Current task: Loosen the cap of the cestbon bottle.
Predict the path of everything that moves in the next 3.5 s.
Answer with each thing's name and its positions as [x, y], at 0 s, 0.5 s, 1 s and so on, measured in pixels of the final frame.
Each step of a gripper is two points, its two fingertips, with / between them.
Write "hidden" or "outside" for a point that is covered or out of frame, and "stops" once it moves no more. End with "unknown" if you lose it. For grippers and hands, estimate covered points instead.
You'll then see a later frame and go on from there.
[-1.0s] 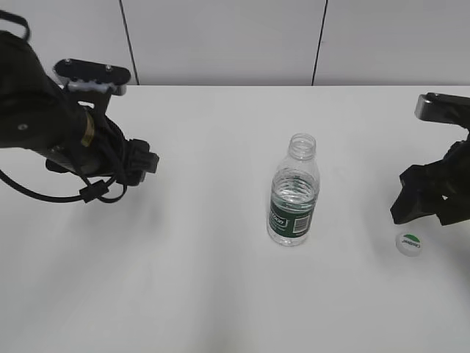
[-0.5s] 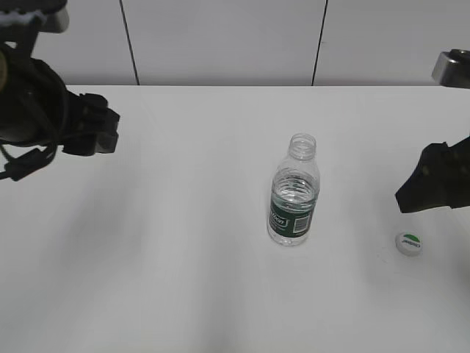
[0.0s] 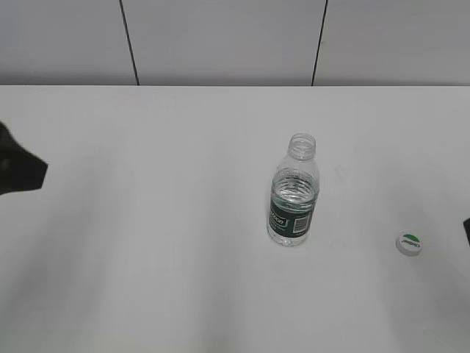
robot's left gripper: [5, 171]/[49, 180] outside outside stops
robot's right gripper: [460, 252]/outside outside outside outside outside outside outside outside

